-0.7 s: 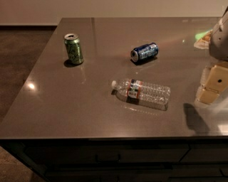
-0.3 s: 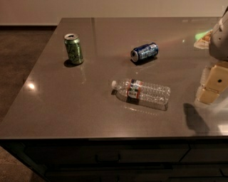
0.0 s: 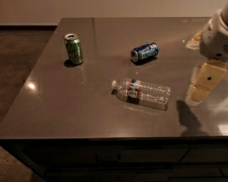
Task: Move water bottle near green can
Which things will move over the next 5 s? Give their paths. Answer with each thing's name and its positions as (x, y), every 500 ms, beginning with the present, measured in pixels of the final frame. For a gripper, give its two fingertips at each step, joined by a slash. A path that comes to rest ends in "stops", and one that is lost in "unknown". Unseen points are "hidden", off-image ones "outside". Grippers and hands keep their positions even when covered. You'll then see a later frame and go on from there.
clear plastic water bottle: (142, 91) (142, 91) (142, 91) (142, 91) (142, 90) (140, 89) (133, 84) (123, 78) (114, 71) (106, 67) (98, 66)
robot gripper: (191, 103)/(191, 87) (165, 101)/(165, 85) (150, 103)/(151, 86) (144, 106)/(145, 90) (142, 104)/(144, 90) (140, 99)/(142, 89) (133, 94)/(135, 85) (123, 87)/(126, 78) (114, 80)/(116, 71) (105, 74)/(108, 66) (98, 74)/(101, 66)

